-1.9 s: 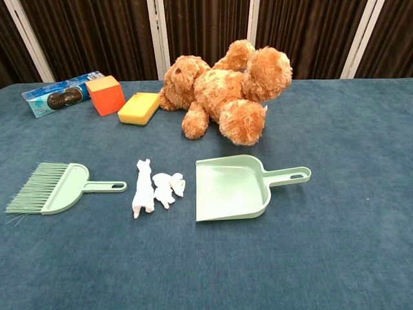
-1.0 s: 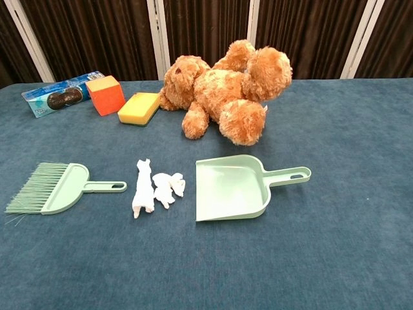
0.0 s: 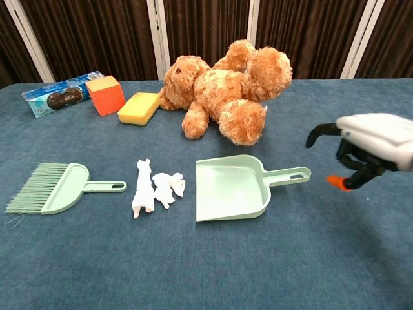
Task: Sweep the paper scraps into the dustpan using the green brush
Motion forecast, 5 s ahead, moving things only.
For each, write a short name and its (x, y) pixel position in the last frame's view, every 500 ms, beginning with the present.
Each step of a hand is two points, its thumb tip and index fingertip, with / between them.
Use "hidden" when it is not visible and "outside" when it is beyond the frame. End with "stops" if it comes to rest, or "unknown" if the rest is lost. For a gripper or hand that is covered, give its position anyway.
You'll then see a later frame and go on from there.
green hand brush: (57, 188) (57, 188) (57, 188) (57, 188) (57, 188) (57, 188) (57, 188) (57, 188) (57, 188) (64, 186) (91, 177)
green dustpan: (237, 186) (237, 186) (237, 186) (239, 185) (248, 180) (251, 178) (257, 179) (260, 179) stops
left robot hand: outside outside outside outside outside (25, 169)/(39, 143) (86, 188)/(99, 166) (96, 191)/(105, 174) (99, 195)/(108, 180) (106, 187)/(112, 174) (126, 169)/(129, 154)
right robot hand: (327, 178)/(308, 146) (307, 182)/(292, 156) (293, 185)/(284, 165) (292, 182)/(287, 167) (302, 175)/(296, 160) (306, 171)/(299, 156) (311, 169)/(304, 155) (314, 169)/(307, 154) stops

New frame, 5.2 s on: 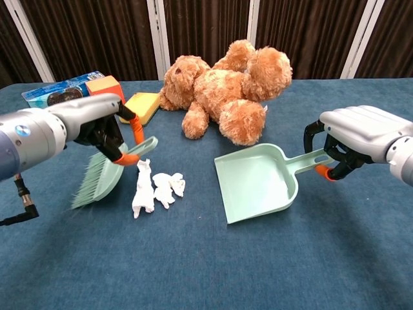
green hand brush: (106, 172) (142, 167) (181, 164) (218, 153) (215, 147) (183, 140) (204, 148) (240, 145) (259, 132) (249, 120) (221, 144)
green dustpan: (261, 180) (260, 180) (260, 181) (261, 182) (261, 181) (260, 181) (264, 181) (266, 181) (267, 181) stops
long white paper scrap: (143, 190) (149, 191) (178, 185) (219, 173) (222, 177) (205, 190) (213, 196) (232, 196) (227, 195) stops
crumpled white paper scrap: (168, 188) (170, 188) (193, 182) (234, 174) (244, 178) (235, 182) (236, 183) (254, 186) stops
left robot hand: (137, 159)/(140, 143) (163, 145)/(163, 129) (199, 138)/(197, 123) (233, 127)/(230, 111) (228, 120)/(224, 104) (194, 115)/(191, 99) (218, 124)/(215, 108) (261, 117)/(256, 101) (282, 108)/(277, 89) (260, 94)/(254, 74) (230, 119)/(226, 98)
right robot hand: (316, 168)/(308, 153) (315, 168)/(307, 154) (315, 171)/(308, 156) (316, 171)/(308, 156) (316, 170)/(309, 156) (316, 172)/(309, 157) (318, 172)/(311, 158) (320, 172)/(313, 158) (322, 172)/(315, 158) (323, 170)/(316, 155) (324, 169)/(317, 154)

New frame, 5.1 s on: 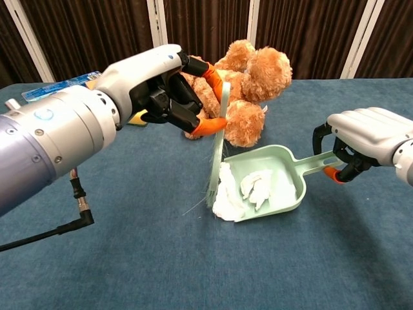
green hand brush: (217, 147) (210, 164) (228, 179) (271, 164) (289, 147) (268, 109) (226, 77) (170, 56) (119, 101) (83, 161) (65, 168)
long white paper scrap: (226, 195) (228, 195) (231, 195) (259, 183) (262, 185) stops
crumpled white paper scrap: (256, 188) (255, 188) (256, 189) (284, 184) (288, 184) (287, 183) (290, 183) (289, 187) stops
left robot hand: (226, 122)/(223, 101) (221, 141)/(219, 120) (249, 158)/(248, 138) (294, 146)/(293, 126) (311, 126)/(308, 105) (285, 87)/(281, 63) (236, 52)/(233, 25) (171, 32)/(178, 9) (114, 87)/(128, 71) (82, 143)/(114, 118) (73, 135)/(133, 73)
right robot hand: (325, 169)/(318, 154) (324, 172)/(318, 157) (325, 172)/(318, 158) (327, 172)/(320, 157) (327, 173)/(320, 158) (327, 174)/(320, 159) (332, 174)/(321, 155) (345, 165)/(320, 123) (358, 153)/(332, 109) (364, 149)/(337, 104) (369, 146)/(342, 100)

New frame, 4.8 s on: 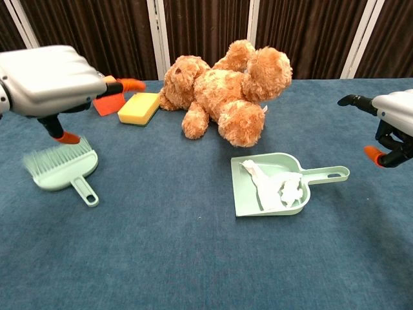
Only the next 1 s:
left robot hand: (79, 140)/(144, 87) (61, 124)/(111, 46) outside
right robot hand: (365, 149)/(339, 103) (376, 139)/(348, 92) outside

